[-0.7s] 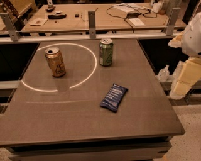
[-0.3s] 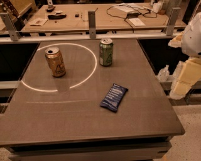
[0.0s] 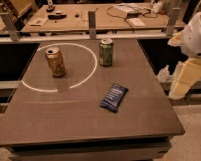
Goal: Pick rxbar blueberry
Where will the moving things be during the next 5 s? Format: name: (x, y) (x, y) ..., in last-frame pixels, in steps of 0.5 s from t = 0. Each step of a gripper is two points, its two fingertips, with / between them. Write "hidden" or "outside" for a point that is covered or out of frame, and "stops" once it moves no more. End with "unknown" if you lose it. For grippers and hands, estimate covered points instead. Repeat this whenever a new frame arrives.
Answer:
robot gripper: (168, 43)/(171, 97) (165, 41)/(172, 102) (160, 35)/(172, 99) (152, 30)/(173, 93) (137, 37)/(178, 90) (129, 44)/(177, 87) (125, 47)/(176, 85) (121, 50)/(174, 81) (110, 57)/(167, 77) (99, 65)/(156, 75) (96, 71)/(147, 81)

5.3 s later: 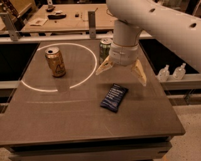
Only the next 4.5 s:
robot gripper: (96, 74)/(145, 86) (96, 75)/(145, 92) (92, 76)/(140, 94) (90, 78)/(137, 97) (92, 84)/(134, 101) (98, 91)/(129, 104) (107, 97)/(120, 103) (113, 96)/(118, 98) (116, 93)/(119, 94) (117, 91)/(120, 92)

